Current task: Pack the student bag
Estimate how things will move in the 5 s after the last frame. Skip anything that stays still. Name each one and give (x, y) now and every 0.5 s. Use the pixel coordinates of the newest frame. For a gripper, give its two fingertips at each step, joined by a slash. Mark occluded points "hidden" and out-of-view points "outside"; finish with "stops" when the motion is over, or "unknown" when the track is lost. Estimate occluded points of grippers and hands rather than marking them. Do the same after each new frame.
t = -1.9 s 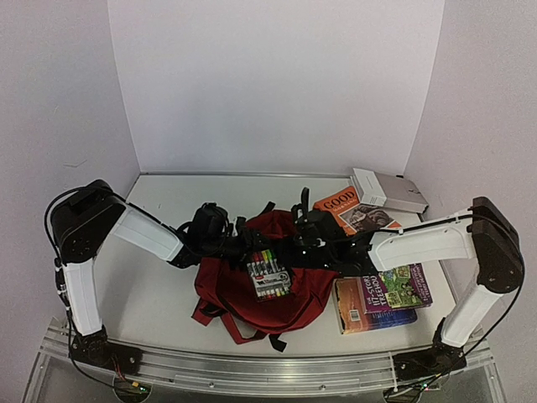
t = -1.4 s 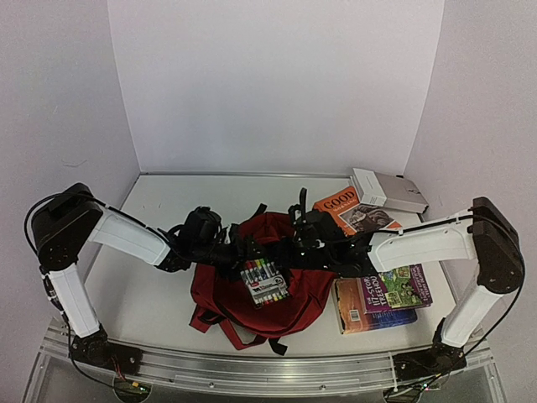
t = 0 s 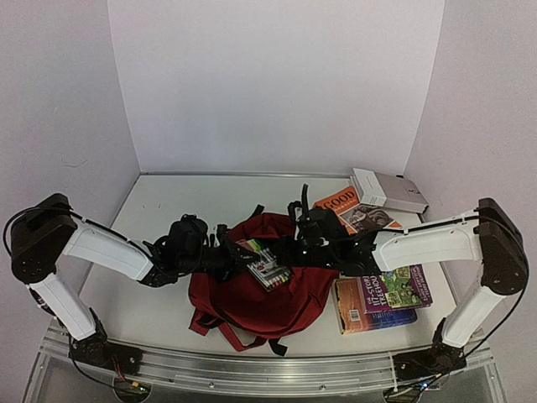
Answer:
pack of colored markers: (264, 264) (266, 258) (269, 255) (268, 262) (266, 266) (267, 266) (272, 265) (271, 261) (266, 260) stops
robot's left gripper: (256, 258)/(258, 255) (261, 251)/(262, 248) (269, 248)/(271, 245) (262, 265)/(272, 256) (248, 269)/(265, 257) (261, 263)/(264, 261) (273, 260)/(275, 258) (273, 260)/(278, 255) (250, 264)/(266, 253) (252, 264)/(258, 259) (265, 261)/(266, 260)

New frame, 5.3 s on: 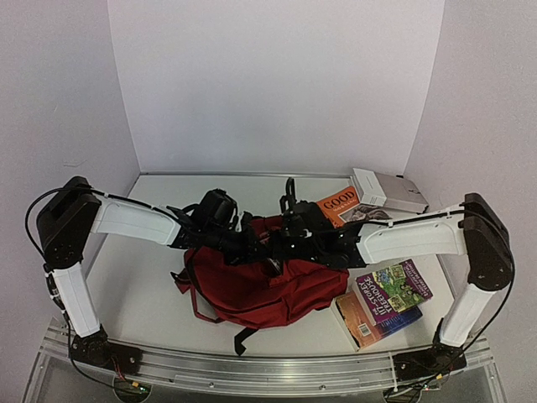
red backpack: (263, 272) (270, 269) (274, 268) (280, 264) (276, 260) (274, 264) (271, 269) (270, 270) (274, 269) (278, 268) (273, 273)
pack of colored markers: (270, 254) (274, 250) (279, 249) (283, 245) (281, 241) (280, 245) (276, 250) (276, 251) (281, 250) (286, 249) (281, 254)
robot's left gripper: (268, 258)/(269, 257) (270, 257)/(271, 256) (278, 255)/(279, 254) (286, 253)/(286, 253) (292, 265)/(292, 265) (270, 259)/(278, 253) (249, 247)/(260, 239) (257, 258)/(265, 251) (277, 251)/(279, 249) (285, 247)/(287, 246) (286, 249)/(288, 248)
robot's right gripper: (271, 240)/(272, 240) (281, 230)/(281, 230) (274, 240)/(274, 240) (284, 232)/(284, 232) (280, 221)/(281, 221) (282, 229)/(283, 229) (278, 235)/(279, 235) (277, 236)/(278, 236) (283, 234)/(284, 234) (282, 234)/(282, 234) (286, 238)/(286, 238)

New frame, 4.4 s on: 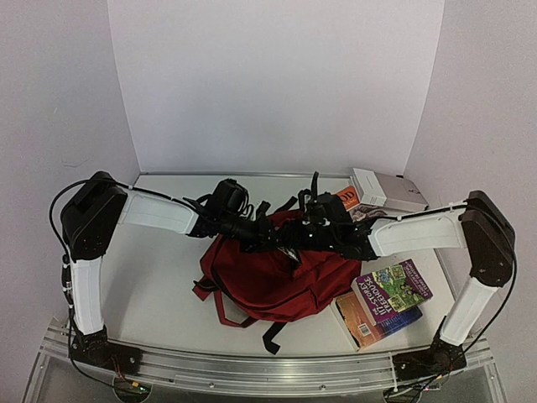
red backpack: (279, 267) (274, 272) (268, 276) (268, 277) (268, 277) (268, 277) (271, 274) (272, 272) (272, 272) (274, 271) (276, 271)
pack of colored markers: (287, 248) (282, 253) (277, 258) (278, 258) (280, 256) (282, 255) (282, 254) (281, 253) (281, 253) (286, 251) (288, 252)
robot's left gripper: (283, 247)/(286, 246) (286, 249)/(288, 247) (268, 259)/(278, 252) (256, 248)/(266, 243) (260, 246)/(260, 246) (270, 244)/(270, 244) (278, 238)/(278, 238) (261, 245)/(275, 241) (256, 256)/(271, 251) (280, 245)/(282, 245) (286, 246)/(289, 245)

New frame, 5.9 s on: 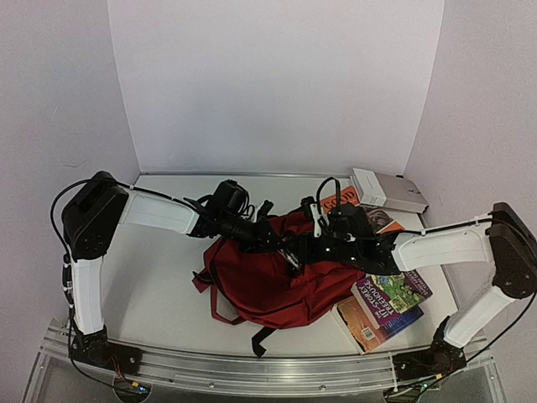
red backpack: (279, 271) (271, 280) (267, 285) (267, 285) (267, 285) (265, 286) (253, 294) (242, 302) (242, 304) (244, 305) (246, 306)
pack of colored markers: (289, 254) (283, 260) (280, 265) (278, 266) (278, 266) (278, 266) (261, 269) (245, 272) stops
robot's left gripper: (282, 249)/(284, 247) (247, 255)/(264, 248) (228, 249)/(251, 248) (256, 243)/(272, 247) (265, 249)/(278, 255) (274, 244)/(274, 245) (238, 246)/(239, 246) (229, 254)/(230, 254) (228, 255)/(229, 255) (230, 257)/(230, 257) (221, 267)/(222, 267)
robot's right gripper: (285, 245)/(286, 244) (286, 246)/(286, 246) (282, 250)/(282, 250) (281, 249)/(281, 249) (283, 247)/(283, 247) (286, 246)/(297, 245) (268, 269)/(290, 261) (234, 280)/(248, 270) (238, 285)/(249, 276) (235, 264)/(241, 261) (240, 274)/(252, 266)

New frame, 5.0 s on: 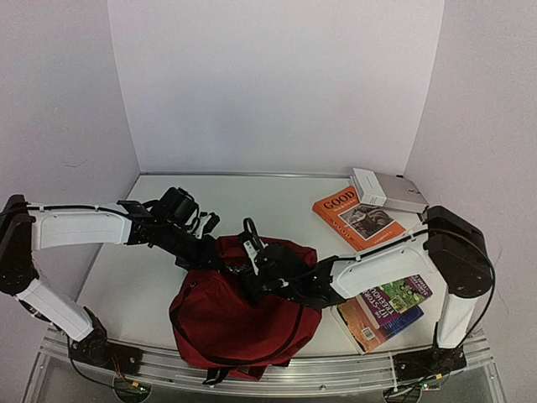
pack of colored markers: (243, 275) (246, 276) (247, 279) (246, 282) hidden hidden hidden (235, 290) stops
robot's left gripper: (221, 267)/(222, 267) (198, 263)/(214, 256) (195, 284)/(212, 272) (203, 282)/(216, 271) (211, 275)/(222, 265) (218, 269)/(218, 269) (215, 259)/(215, 259) (208, 269)/(209, 268) (204, 268)/(207, 266) stops
robot's right gripper: (240, 274)/(252, 266) (244, 259)/(265, 248) (231, 265)/(255, 254) (246, 274)/(246, 274) (255, 293)/(255, 293) (255, 293)/(255, 293) (250, 295)/(260, 288) (227, 266)/(252, 254) (217, 271)/(243, 258) (215, 271)/(236, 259) (210, 271)/(220, 265)

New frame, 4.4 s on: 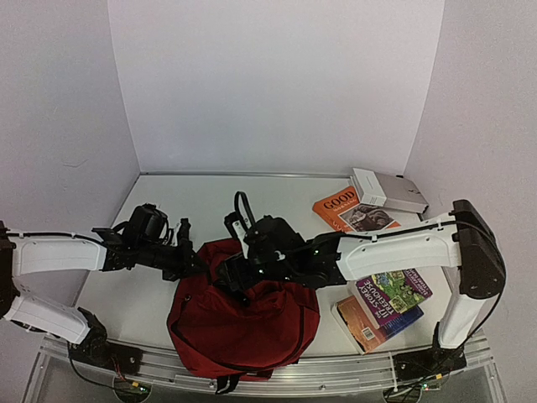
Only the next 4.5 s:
robot's left gripper: (208, 268)/(208, 268) (205, 265)/(205, 265) (205, 265)/(205, 265) (204, 267)/(206, 265) (199, 295)/(212, 289) (202, 293)/(214, 291) (212, 287)/(212, 287) (212, 283)/(212, 282) (203, 275)/(203, 274) (197, 267)/(197, 266)
robot's right gripper: (217, 271)/(242, 258) (212, 272)/(223, 265) (204, 274)/(211, 269) (206, 275)/(206, 275) (215, 273)/(215, 273) (214, 270)/(214, 270) (223, 267)/(223, 267) (241, 266)/(241, 266) (251, 263)/(252, 263) (256, 262)/(256, 262)

